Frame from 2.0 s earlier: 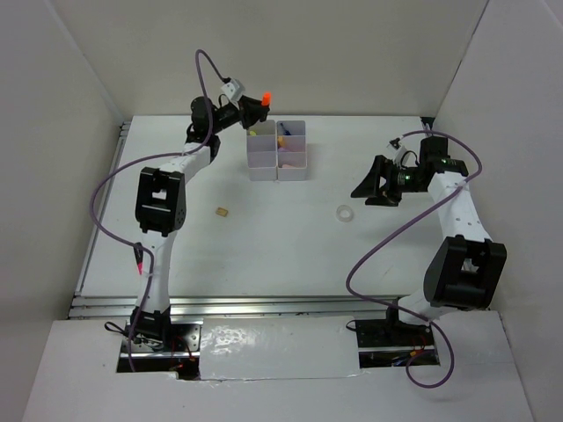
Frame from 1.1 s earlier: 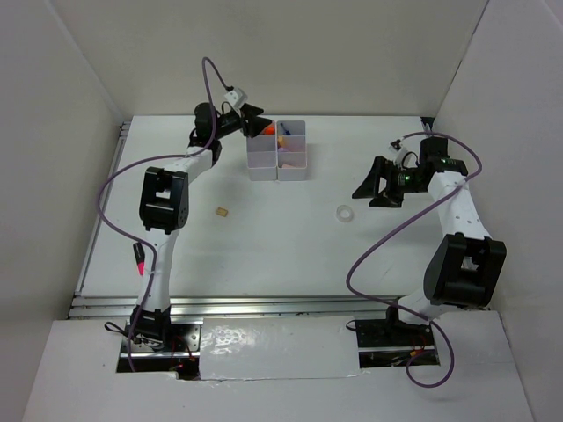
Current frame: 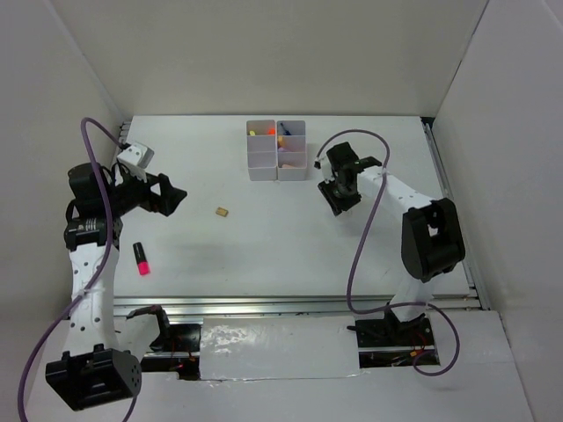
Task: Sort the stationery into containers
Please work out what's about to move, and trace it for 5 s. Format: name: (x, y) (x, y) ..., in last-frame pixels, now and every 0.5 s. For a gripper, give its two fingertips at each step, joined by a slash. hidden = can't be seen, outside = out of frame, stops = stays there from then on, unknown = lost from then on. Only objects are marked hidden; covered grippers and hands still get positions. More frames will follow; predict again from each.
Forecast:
clear tape roll: (345, 213) (345, 213) hidden (325, 217) (299, 229) (289, 231) (288, 231) (287, 231) (281, 223) (262, 183) (256, 129)
robot's left gripper: (161, 178)/(186, 190) (161, 178)/(186, 190) (165, 179)/(189, 187) (195, 184)/(214, 196) (233, 201)/(246, 222) (260, 212)/(271, 233) (277, 212)/(287, 234) (289, 220)/(293, 229) (286, 218)/(289, 223) (257, 166)/(260, 170) (256, 122)/(258, 127)
robot's right gripper: (335, 215)/(344, 210) (335, 217)/(341, 213) (338, 216)/(338, 216) (326, 221)/(326, 221) (298, 235)/(298, 235) (289, 235)/(289, 235) (289, 236)/(289, 236) (287, 235)/(287, 235) (295, 244)/(286, 227) (302, 231)/(301, 217) (342, 210)/(354, 192)

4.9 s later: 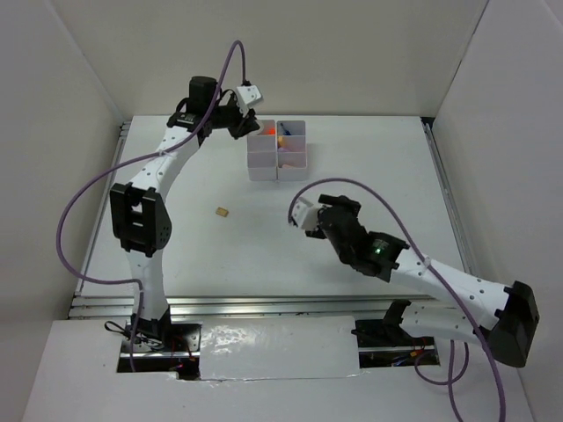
clear tape roll: (256, 128) (257, 131) (260, 141) hidden hidden hidden hidden hidden hidden hidden hidden
small tan eraser: (222, 212) (222, 212) (222, 212) (222, 212) (222, 212) (222, 212) (222, 212) (257, 210) (271, 177) (265, 156) hidden
robot's left gripper: (257, 121)/(259, 126) (261, 127)/(263, 132) (264, 139)/(266, 145) (242, 123)/(248, 140) (210, 194)/(211, 209) (222, 197)/(221, 214) (224, 208)/(223, 215) (261, 217)/(260, 222) (267, 167)/(268, 173) (267, 155)/(269, 160) (262, 155)/(263, 159)
robot's right gripper: (334, 215)/(342, 196) (353, 207)/(372, 192) stops

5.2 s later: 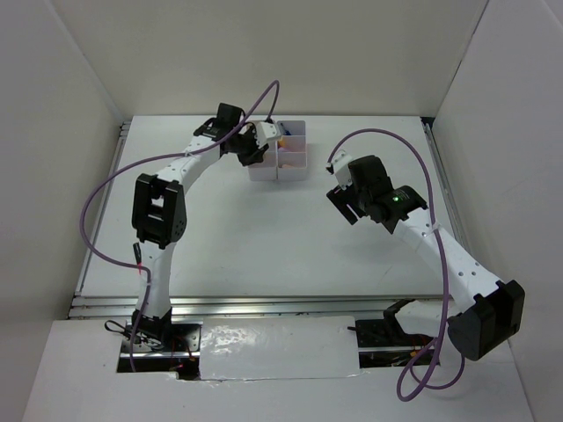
pink and black highlighter: (141, 258) (141, 258) hidden (141, 258) (141, 258) (149, 252) (169, 235) (203, 231) (236, 229) (256, 232) (258, 234)
robot's left gripper: (261, 156)/(263, 161) (258, 153)/(264, 168) (154, 151)/(166, 153) (114, 245)/(131, 238) (129, 258)/(143, 252) (135, 259)/(147, 253) (164, 238)/(171, 234) (232, 203)/(237, 198) (252, 228)/(258, 222) (256, 232)/(262, 227) (257, 233)/(264, 227)
robot's right gripper: (349, 209)/(370, 191) (349, 210)/(370, 192) (346, 207)/(366, 189) (341, 205)/(361, 186) (342, 204)/(362, 185) (343, 204)/(362, 184) (330, 200)/(351, 177) (279, 236)/(277, 208) (259, 253)/(249, 240) (261, 249)/(252, 241) (258, 244)/(255, 242)

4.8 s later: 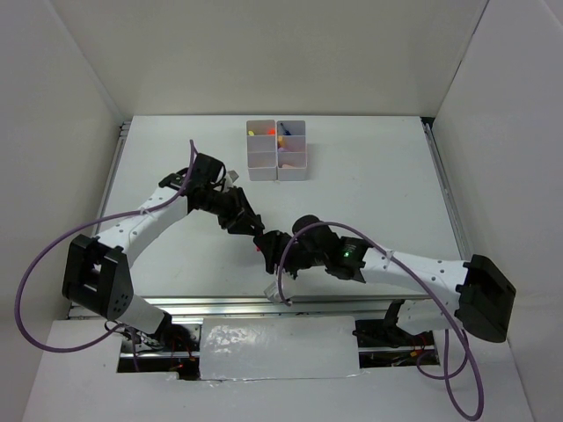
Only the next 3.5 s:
pink and black highlighter: (259, 236) (258, 231) hidden hidden (259, 112) (262, 127) (260, 132) (259, 134)
robot's left gripper: (257, 233)/(263, 228) (246, 221)/(258, 208) (179, 140)/(194, 126) (186, 159)/(199, 153) (191, 158)/(202, 153) (194, 162)/(205, 157) (188, 160)/(203, 154) (162, 179)/(187, 178)
robot's right gripper: (261, 246)/(253, 241) (257, 242)/(254, 240) (246, 150)/(247, 145) (256, 96)/(260, 93) (256, 106)/(260, 104) (258, 119)/(261, 116) (252, 117)/(272, 104) (380, 125)/(413, 120)

